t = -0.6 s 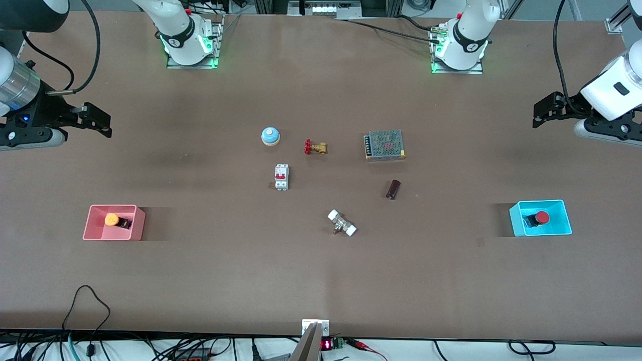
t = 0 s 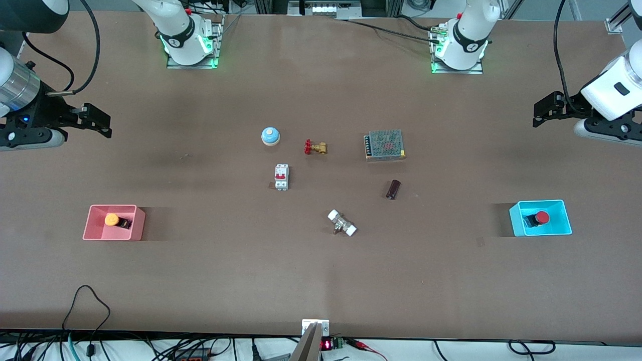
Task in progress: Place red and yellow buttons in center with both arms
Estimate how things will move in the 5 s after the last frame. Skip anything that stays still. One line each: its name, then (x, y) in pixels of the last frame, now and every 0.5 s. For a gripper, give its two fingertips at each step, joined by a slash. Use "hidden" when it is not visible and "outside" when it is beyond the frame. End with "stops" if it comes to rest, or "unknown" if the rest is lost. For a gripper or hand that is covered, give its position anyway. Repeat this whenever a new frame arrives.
red push button: (538, 219) (538, 219) (538, 219) (538, 219) (538, 219) (538, 219) (539, 219) (543, 220) (547, 220) (554, 215) hidden
robot's left gripper: (535, 124)/(576, 131) (532, 115)/(570, 121) (553, 152)/(589, 154) (564, 211)/(599, 211) (538, 216)/(568, 215) (526, 219)/(554, 219) (530, 220)/(558, 220) (527, 223)/(548, 222) (531, 224)/(542, 224) (553, 222)/(565, 223) (504, 206)/(516, 207)
robot's right gripper: (67, 138)/(107, 135) (71, 145)/(109, 143) (81, 181)/(116, 180) (74, 205)/(107, 206) (82, 220)/(113, 220) (87, 222)/(118, 222) (91, 221)/(121, 221) (95, 222)/(124, 221) (97, 221)/(125, 220) (104, 222)/(124, 221) (110, 222)/(122, 221)

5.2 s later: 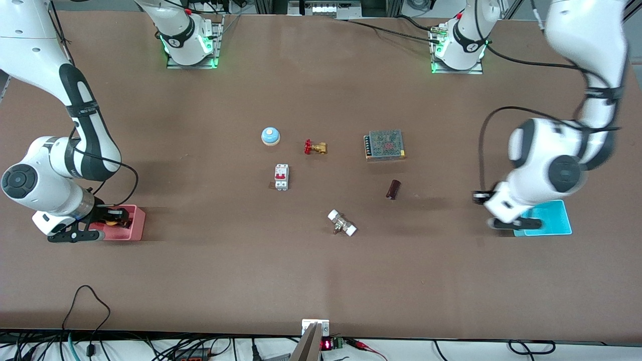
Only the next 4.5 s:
yellow push button: (117, 221) (108, 206) (163, 196) (201, 193) (211, 198) stops
robot's left gripper: (478, 201)/(490, 201) (427, 192)/(437, 191) (420, 190)/(433, 190) (417, 189)/(443, 187) (444, 164)/(477, 164) (492, 143)/(533, 146) (539, 139)/(581, 140) (525, 128)/(566, 131) stops
robot's right gripper: (110, 222)/(122, 221) (102, 208)/(114, 206) (167, 193)/(179, 192) (195, 195)/(207, 195) (205, 200)/(215, 199) (198, 199)/(221, 198) (167, 194)/(196, 196) (90, 161)/(125, 166) (61, 131)/(99, 137) (65, 128)/(103, 134)

